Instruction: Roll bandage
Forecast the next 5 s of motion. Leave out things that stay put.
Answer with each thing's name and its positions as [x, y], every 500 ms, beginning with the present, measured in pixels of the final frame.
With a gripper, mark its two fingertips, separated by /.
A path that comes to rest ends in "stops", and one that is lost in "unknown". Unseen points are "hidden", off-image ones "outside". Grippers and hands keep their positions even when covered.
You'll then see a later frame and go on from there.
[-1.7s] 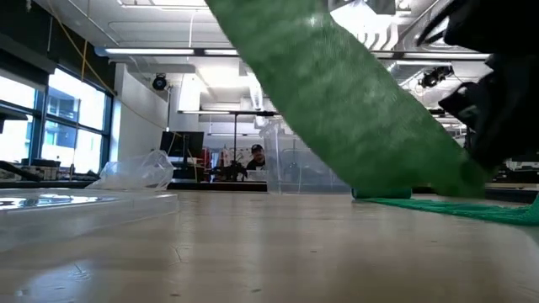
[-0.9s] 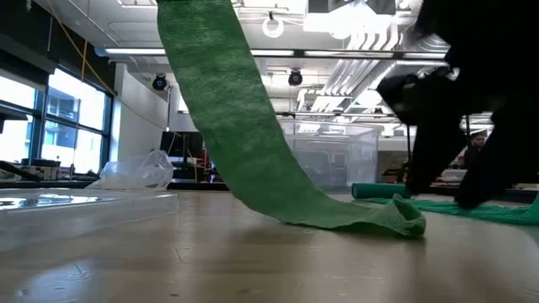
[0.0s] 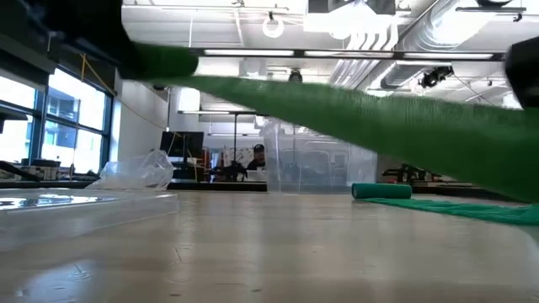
green bandage: [354, 118] [282, 137] [210, 156] [181, 162] [199, 157] [271, 145] [218, 137] [188, 130] [198, 122] [207, 112] [226, 101]
robot's left gripper: [141, 71]/[145, 71] [109, 85]/[113, 84] [107, 80]/[110, 78] [114, 75]/[117, 73] [113, 72]/[116, 70] [64, 71]/[66, 69] [100, 40]/[102, 36] [113, 43]/[115, 38] [139, 17]/[143, 9] [172, 53]/[176, 43] outside
robot's right gripper: outside [456, 235]/[455, 235] [514, 194]/[466, 189] [427, 177]/[422, 178] [419, 218]/[419, 218] [493, 226]/[493, 226] [379, 189]/[379, 189] [363, 166]/[366, 159] [349, 113]/[348, 108] outside outside

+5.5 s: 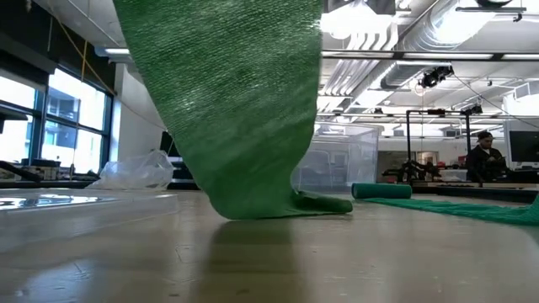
green bandage: [236, 101] [237, 101] [239, 101] [241, 101] [252, 96] [268, 87] [283, 78] [291, 81] [290, 84] [339, 67] [368, 59]

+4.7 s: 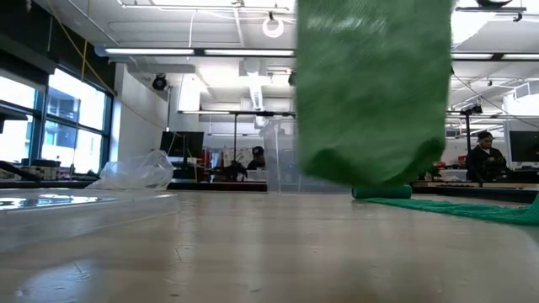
green bandage: [373, 55] [364, 62] [355, 69] [345, 76] [359, 76] [372, 76] [381, 78] [383, 93] [299, 114] [257, 143] [253, 156]
robot's left gripper: outside outside outside outside outside outside outside outside outside outside [212, 30]/[212, 30]
robot's right gripper: outside outside outside outside outside outside outside outside outside outside/[398, 16] [362, 244]/[312, 229]

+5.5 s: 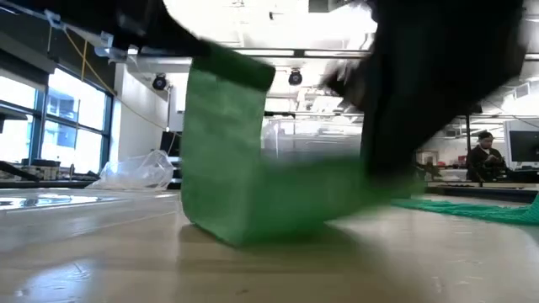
green bandage: [248, 168] [273, 132] [298, 95] [278, 63] [229, 35] [350, 13] [354, 25] hidden [274, 24] [296, 46] [304, 105]
robot's left gripper: [209, 53]/[210, 53] [222, 104]/[222, 103] [219, 119]/[220, 119] [233, 130]/[234, 130] [178, 80]/[177, 78] outside outside outside outside outside outside
robot's right gripper: [382, 173]/[379, 173] outside outside outside outside [339, 80]/[339, 80] [361, 23]/[361, 23] outside [390, 46]/[349, 45] outside outside

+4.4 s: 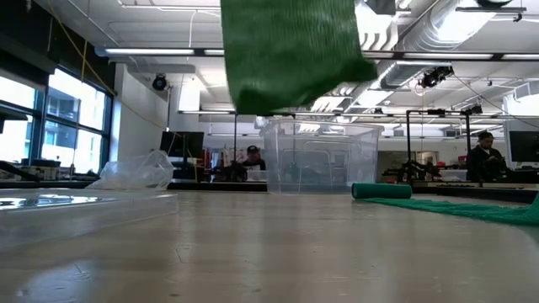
green bandage: [293, 34] [308, 97] [285, 139] [277, 148] [274, 157] [349, 93] [282, 97] [257, 101] [278, 69] [299, 38] [303, 54]
robot's left gripper: outside outside [277, 49]/[277, 49] [275, 74]/[275, 74] [272, 78]/[273, 78] [258, 108]/[259, 108] [215, 125]/[215, 125] [175, 146]/[174, 146] outside outside outside
robot's right gripper: outside outside [443, 110]/[355, 93] [328, 201]/[296, 172] [302, 233]/[291, 223] [417, 60]/[416, 60] outside outside [334, 79]/[334, 79] [281, 75]/[281, 76] [337, 107]/[325, 125]

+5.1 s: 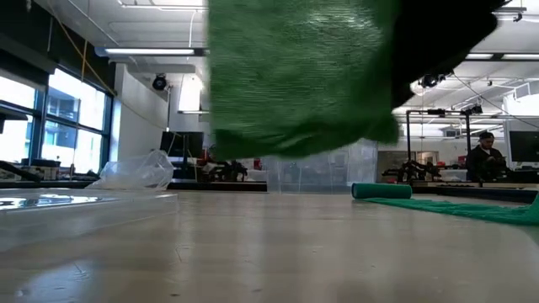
green bandage: [302, 63] [312, 59] [313, 168] [296, 185] [324, 105] [312, 80] [327, 63] [342, 46] [315, 44] [278, 46] [287, 46]
robot's left gripper: outside outside [293, 116]/[294, 116] [278, 145]/[278, 145] [262, 164]/[262, 164] [234, 85]/[233, 84] [256, 120]/[256, 119] [244, 55]/[244, 55] [209, 137]/[210, 137] [206, 69]/[206, 69] outside
robot's right gripper: [356, 105]/[338, 126] outside/[517, 70] [434, 144]/[388, 146] [332, 245]/[317, 235] outside outside outside outside outside outside outside

